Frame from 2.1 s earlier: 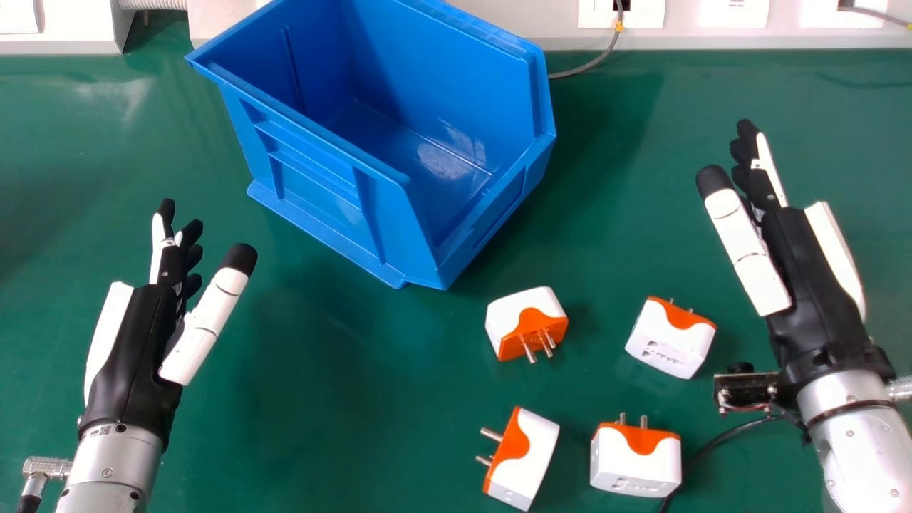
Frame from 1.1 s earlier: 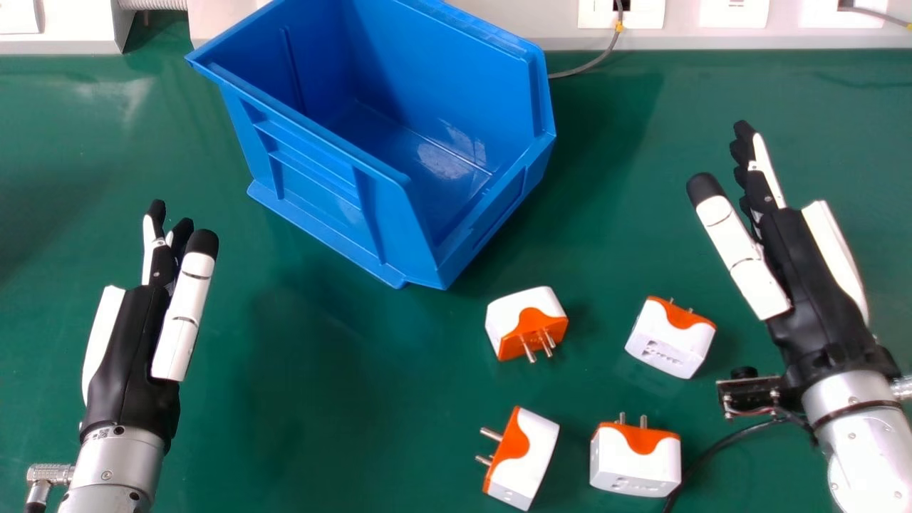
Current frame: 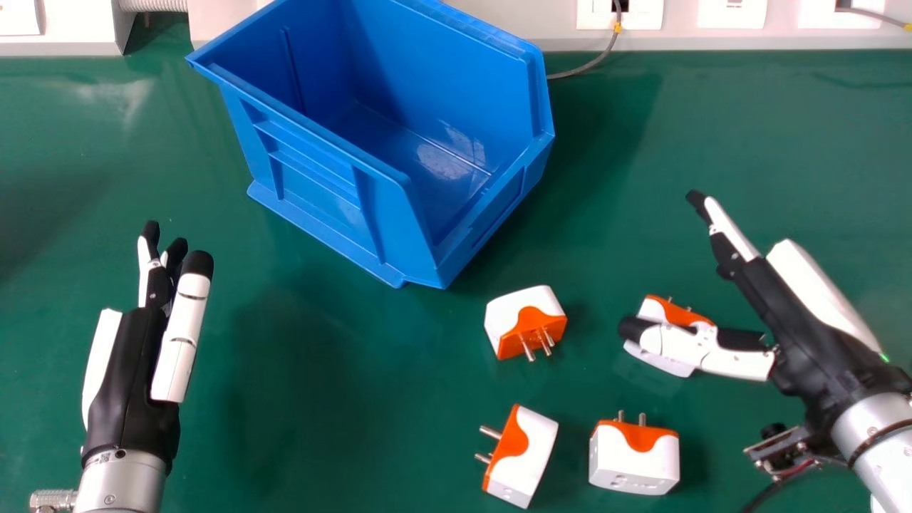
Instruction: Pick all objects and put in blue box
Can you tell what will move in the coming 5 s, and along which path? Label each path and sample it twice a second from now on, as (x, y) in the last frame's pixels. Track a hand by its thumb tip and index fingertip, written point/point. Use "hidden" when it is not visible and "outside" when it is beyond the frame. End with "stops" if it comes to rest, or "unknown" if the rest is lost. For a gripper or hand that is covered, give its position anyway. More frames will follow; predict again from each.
right robot hand: (626, 328)/(693, 197) (631, 363)/(684, 225) (636, 391)/(677, 249) (634, 390)/(670, 266) (630, 395)/(662, 285) (627, 379)/(661, 276) (630, 360)/(666, 260) (637, 344)/(671, 245) (650, 355)/(672, 250) (655, 355)/(676, 255) (657, 356)/(677, 266)

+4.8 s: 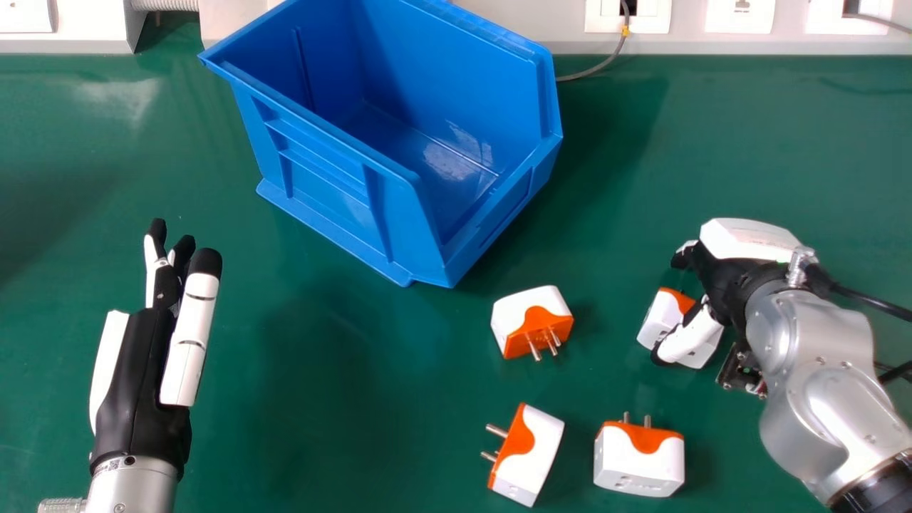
white and orange plug adapter: (680, 328) (681, 327) (682, 326) (683, 325) (685, 320) (676, 287) (639, 202) (573, 128) (496, 107) (441, 117) (423, 128)
right robot hand: (658, 356)/(677, 264) (655, 355)/(678, 270) (651, 354)/(679, 277) (648, 353)/(681, 282) (648, 349)/(684, 277) (637, 318)/(674, 244) (600, 241)/(630, 155) (538, 169)/(552, 82) (467, 148)/(472, 63) (422, 159)/(417, 75) (409, 168)/(394, 86)

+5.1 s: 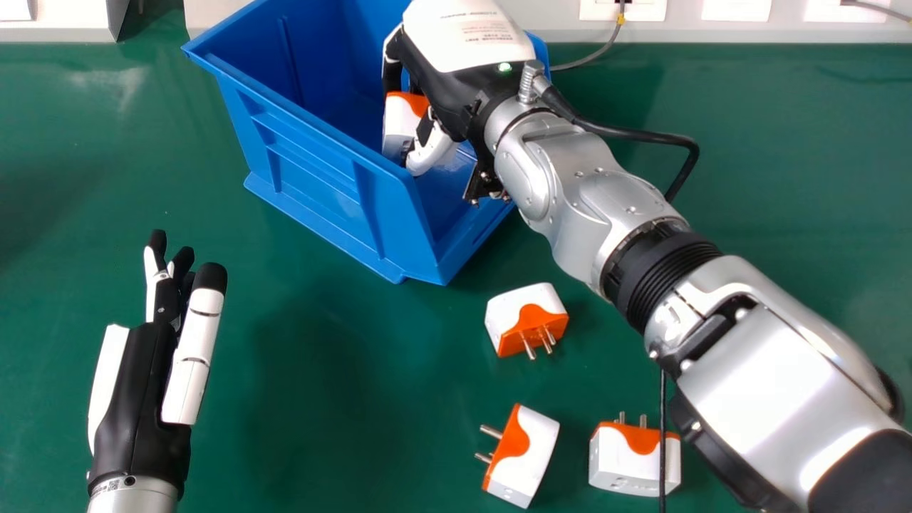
white and orange plug adapter: (420, 130) (422, 137) (423, 139) (424, 141) (411, 100) (408, 90) (408, 102) (399, 134) stops
left robot hand: (212, 269)/(158, 235) (212, 269)/(158, 234) (214, 269)/(159, 232) (216, 268)/(161, 231) (218, 261)/(162, 223) (219, 255)/(162, 217) (221, 251)/(165, 216) (221, 251)/(165, 218) (222, 247)/(166, 213) (224, 235)/(169, 204) (221, 228)/(167, 201)
right robot hand: (408, 170)/(390, 88) (410, 177)/(392, 97) (416, 179)/(396, 102) (421, 182)/(401, 107) (421, 178)/(392, 64) (420, 177)/(389, 49) (427, 189)/(392, 63) (440, 215)/(397, 82) (436, 200)/(400, 60) (447, 177)/(426, 17) (495, 209)/(488, 34)

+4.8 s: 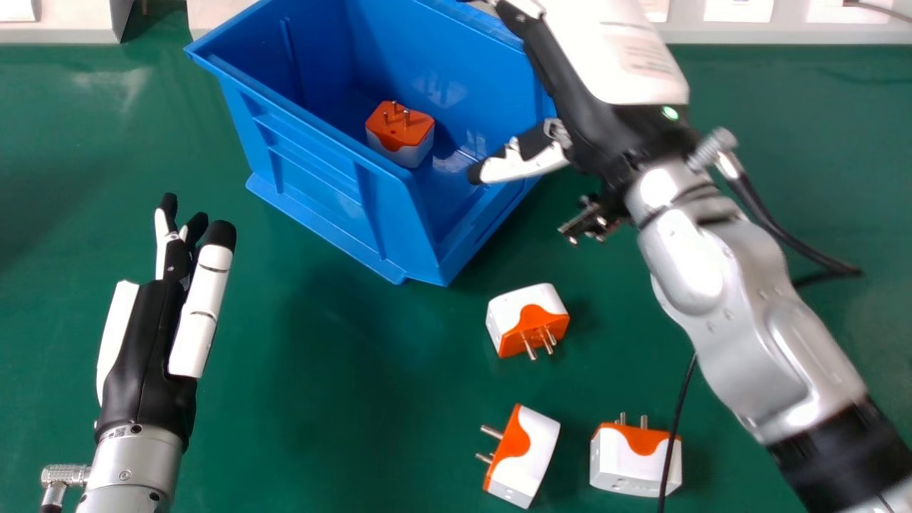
left robot hand: (224, 227)/(170, 200) (216, 230)/(162, 203) (209, 233)/(155, 207) (201, 237)/(148, 211) (195, 236)/(144, 209) (190, 235)/(140, 207) (184, 234)/(135, 205) (185, 231)/(137, 203) (188, 226)/(139, 198) stops
right robot hand: (475, 174)/(465, 0) (525, 263)/(522, 86) (576, 351)/(579, 172) (627, 440)/(637, 258) (632, 465)/(635, 292) (637, 489)/(633, 325) (643, 512)/(631, 359) (634, 512)/(624, 365) (631, 512)/(619, 377) (629, 509)/(617, 387) (626, 499)/(616, 393)

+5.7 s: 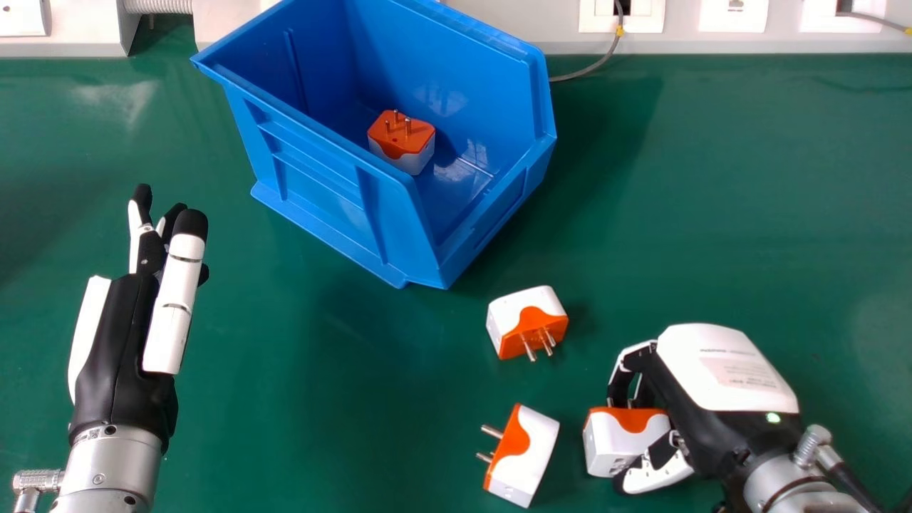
white and orange plug adapter: (628, 442) (656, 392) (667, 290) (591, 159) (478, 105) (416, 109) (401, 119) (396, 123) (392, 118) (385, 177) (385, 177)
right robot hand: (621, 484)/(616, 402) (641, 436)/(648, 353) (649, 336)/(661, 247) (576, 205)/(585, 113) (469, 148)/(472, 59) (414, 148)/(408, 68) (400, 154)/(392, 79) (398, 159)/(388, 86) (390, 151)/(389, 78) (375, 143)/(376, 0) (376, 95)/(405, 0)

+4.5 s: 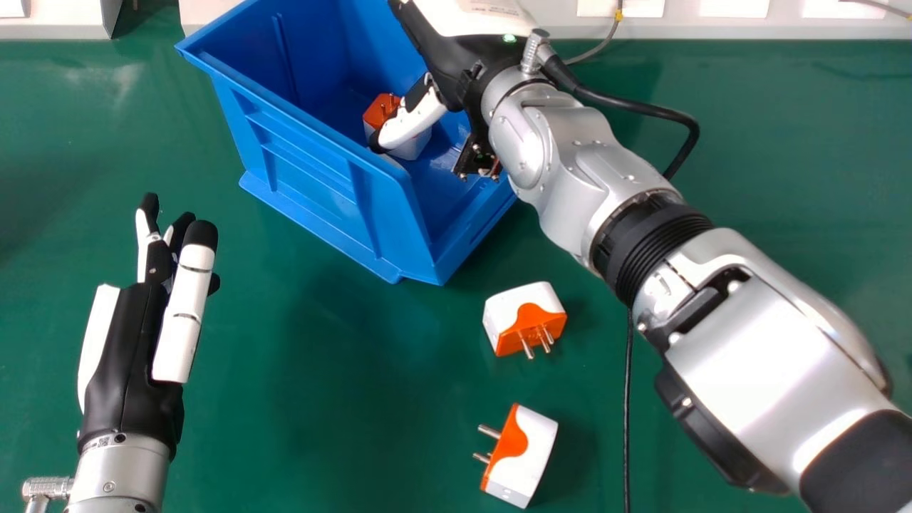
right robot hand: (375, 143)/(376, 0) (376, 95)/(405, 0) (502, 168)/(538, 11) (598, 275)/(618, 80) (591, 342)/(583, 182) (565, 367)/(540, 237) (554, 369)/(520, 264) (556, 374)/(511, 278) (547, 369)/(508, 279) (543, 364)/(505, 279) (541, 360)/(502, 278)

